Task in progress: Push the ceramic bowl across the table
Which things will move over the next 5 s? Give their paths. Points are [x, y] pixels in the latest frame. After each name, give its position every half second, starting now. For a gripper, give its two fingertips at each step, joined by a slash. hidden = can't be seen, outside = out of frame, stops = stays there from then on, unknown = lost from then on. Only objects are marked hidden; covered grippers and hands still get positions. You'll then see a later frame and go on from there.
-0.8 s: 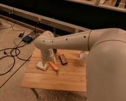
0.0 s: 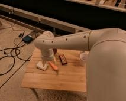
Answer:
purple ceramic bowl: [49, 52] [49, 52] [49, 52] [49, 52] [49, 52] [49, 52] [49, 52] [49, 52] [49, 51] [47, 49] [45, 47]
robot's right gripper: [44, 66]/[56, 65] [44, 66]/[56, 65] [44, 66]/[56, 65] [44, 66]/[56, 65] [47, 67]/[58, 66] [53, 67]/[64, 65] [56, 65]/[67, 63] [56, 62]/[65, 59] [54, 59]/[62, 56] [52, 55]/[60, 52] [50, 52]/[58, 49]

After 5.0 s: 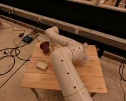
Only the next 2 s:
purple ceramic bowl: [45, 47] [43, 45] [42, 42] [41, 40] [41, 39]
robot's right gripper: [50, 52]/[58, 49] [47, 50]/[54, 46] [45, 45]/[52, 40] [46, 41]/[53, 37] [46, 40]/[53, 37]

